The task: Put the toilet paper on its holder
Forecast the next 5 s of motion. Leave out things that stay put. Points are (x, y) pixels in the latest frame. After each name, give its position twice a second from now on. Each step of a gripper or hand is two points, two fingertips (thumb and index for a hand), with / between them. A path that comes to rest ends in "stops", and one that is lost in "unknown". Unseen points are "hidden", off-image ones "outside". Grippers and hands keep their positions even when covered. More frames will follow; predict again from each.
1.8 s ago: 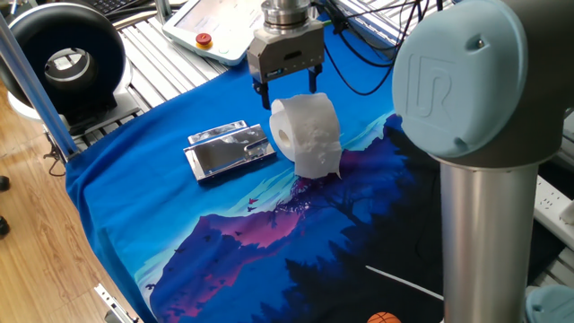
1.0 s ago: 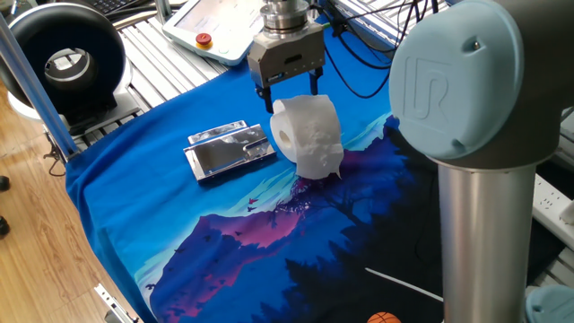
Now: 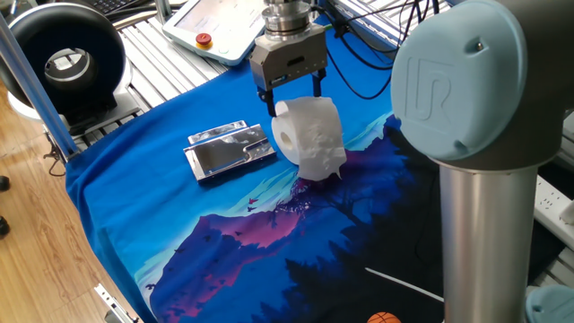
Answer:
white toilet paper roll: (309, 135) (309, 135) (309, 136) (310, 137) (311, 137) (312, 138) (313, 139) (315, 140) (317, 142) stops
gripper: (277, 116)/(320, 98) (277, 118)/(321, 100) (277, 120)/(320, 102) (281, 121)/(324, 102) (283, 120)/(326, 100) (286, 121)/(320, 104) (288, 120)/(323, 103) (290, 123)/(324, 107) (294, 124)/(328, 107) (297, 125)/(332, 108) (297, 128)/(332, 112)

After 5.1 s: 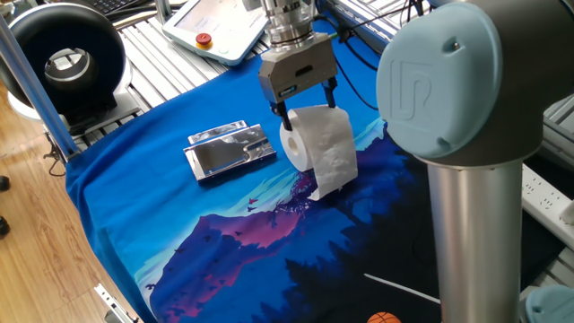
gripper: (297, 129)/(332, 112) (296, 130)/(331, 113) (297, 127)/(333, 111) (302, 125)/(338, 108) (299, 126)/(334, 109) (284, 124)/(329, 105) (284, 116)/(329, 99) (287, 115)/(332, 97) (284, 115)/(328, 99) (286, 108)/(321, 95) (281, 96)/(316, 82)

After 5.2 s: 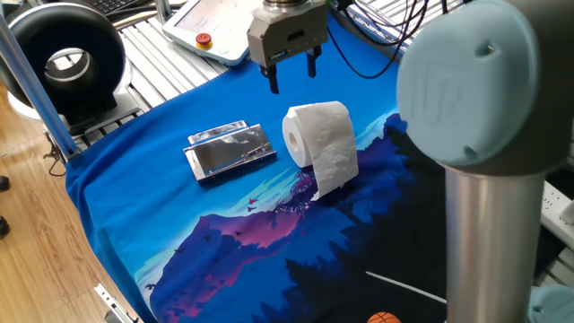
white toilet paper roll: (320, 142) (320, 142) (320, 142) (320, 142) (320, 142) (320, 141) (319, 138) (319, 135) (317, 133) (313, 125) (301, 97)
human hand: outside outside outside outside (309, 98)/(329, 104) (316, 99)/(334, 102) (320, 96)/(335, 98) (323, 93)/(335, 94) (316, 92)/(338, 96) (303, 92)/(342, 101) outside
gripper: (279, 93)/(315, 78) (274, 96)/(309, 78) (272, 98)/(306, 77) (285, 102)/(310, 84) (283, 111)/(309, 93) (279, 112)/(306, 96) (277, 111)/(305, 96) (274, 112)/(302, 98) (276, 111)/(304, 96) (275, 110)/(303, 96) (283, 112)/(310, 96)

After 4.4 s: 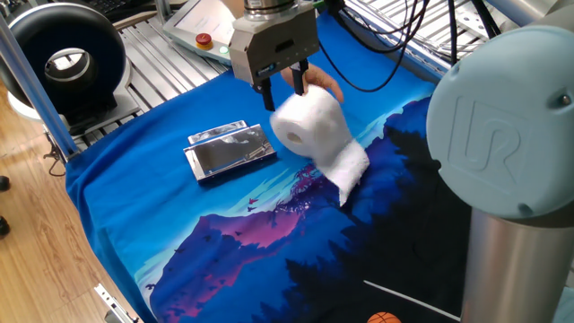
white toilet paper roll: (315, 131) (303, 103) (292, 75) (281, 47) (279, 46) (271, 35) (285, 38) (286, 63) (292, 85) (297, 103) (296, 100)
human hand: (303, 92)/(342, 101) outside outside outside outside outside outside outside outside (277, 89)/(326, 83) (275, 86)/(323, 80)
gripper: (275, 110)/(303, 96) (279, 111)/(307, 96) (295, 112)/(321, 95) (303, 115)/(329, 97) (307, 116)/(333, 98) (309, 116)/(335, 98) (311, 117)/(337, 99) (310, 115)/(328, 103) (297, 116)/(316, 106) stops

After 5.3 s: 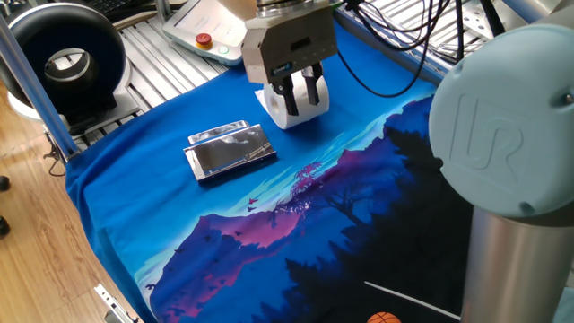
gripper: (298, 115)/(318, 106) (300, 112)/(320, 103) (302, 107)/(322, 98) (304, 98)/(323, 90) (287, 91)/(315, 80) (273, 82)/(316, 63) (276, 76)/(319, 59) (259, 73)/(305, 62) (256, 73)/(302, 62) (263, 78)/(306, 66) (261, 82)/(304, 70)

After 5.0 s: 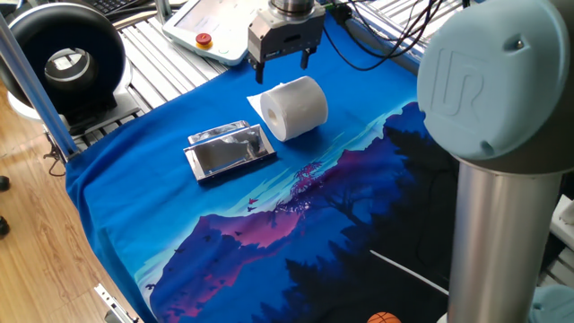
gripper: (262, 81)/(305, 70) (261, 83)/(304, 71) (261, 85)/(305, 74) (262, 87)/(305, 75) (262, 89)/(305, 77) (262, 90)/(305, 78) (263, 91)/(306, 79) (264, 92)/(307, 79) (264, 94)/(307, 79) stops

